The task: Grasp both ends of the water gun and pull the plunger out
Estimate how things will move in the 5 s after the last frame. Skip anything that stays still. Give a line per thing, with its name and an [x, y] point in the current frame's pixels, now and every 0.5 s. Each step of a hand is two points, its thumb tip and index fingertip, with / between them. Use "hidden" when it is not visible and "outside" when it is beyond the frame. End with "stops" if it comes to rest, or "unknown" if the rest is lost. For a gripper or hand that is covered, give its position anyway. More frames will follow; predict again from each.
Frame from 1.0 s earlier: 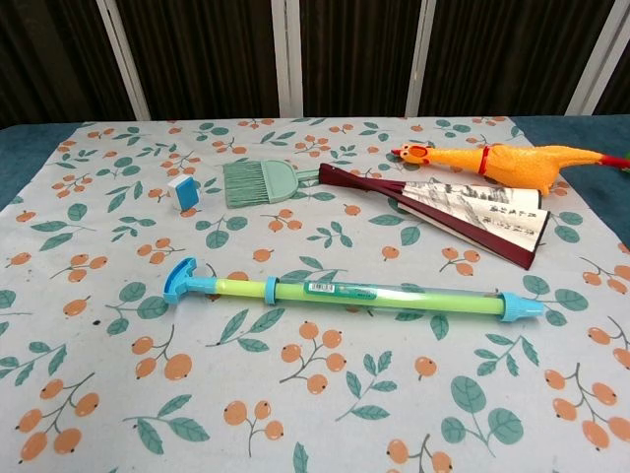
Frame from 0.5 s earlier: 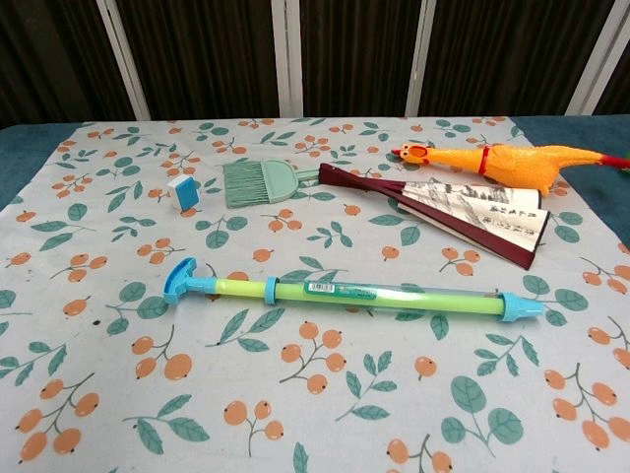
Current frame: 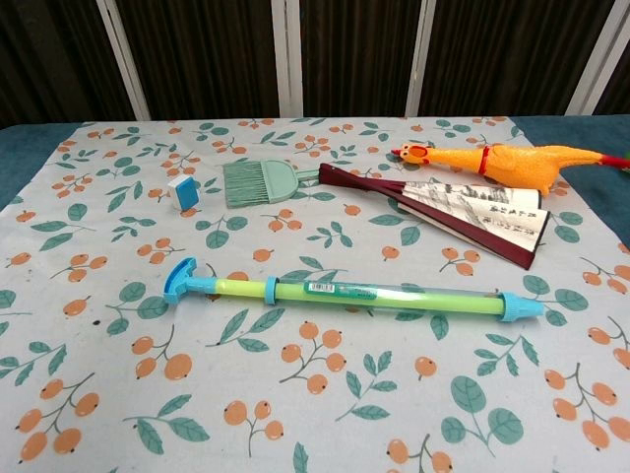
green and blue water gun: [352, 295] [352, 295] [352, 295] [352, 295] [354, 299] [356, 305] [355, 301] [345, 292] [337, 286] [346, 289] [347, 291]
left robot hand: outside outside [133, 233]/[156, 188] [222, 277]/[236, 250] [209, 289]/[221, 263] [202, 295]/[211, 274] [199, 288]/[206, 271] [189, 273]/[195, 255] [181, 265]/[186, 247] [189, 270]/[194, 251] [190, 275]/[194, 256]
right robot hand: outside outside outside outside outside outside outside outside outside [545, 310]/[520, 243] [507, 339]/[489, 278]

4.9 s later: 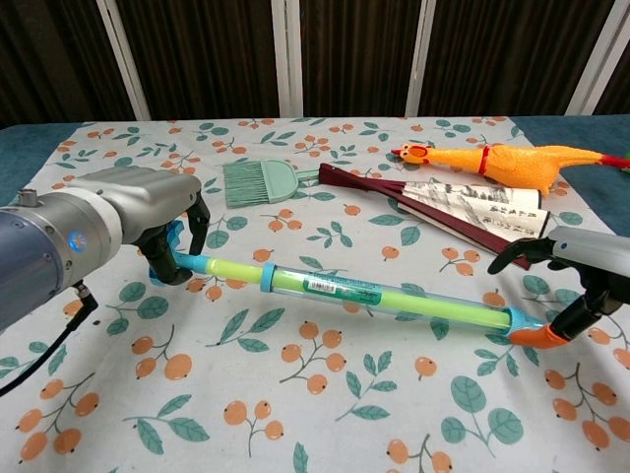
green and blue water gun: [348, 291] [346, 291] [344, 294] [344, 289] [343, 280] [343, 272] [346, 262] [347, 258] [340, 260] [335, 256] [335, 264]
left robot hand: [190, 275]/[194, 255] [189, 277]/[193, 257] [186, 274]/[190, 255] [183, 274]/[186, 255] [166, 270]/[168, 252] [148, 270]/[149, 251] [129, 271]/[130, 252] [103, 272]/[105, 252] [75, 272]/[77, 251] [59, 269]/[62, 248] [48, 276]/[62, 245]
right robot hand: [510, 337]/[490, 272] [497, 345]/[484, 302] [493, 346]/[493, 316] [498, 335]/[499, 306] [515, 320]/[516, 292] [533, 303]/[532, 276] [557, 283]/[556, 256] [584, 276]/[583, 248] [600, 279]/[599, 252] [608, 277]/[607, 250] [615, 280]/[610, 242]

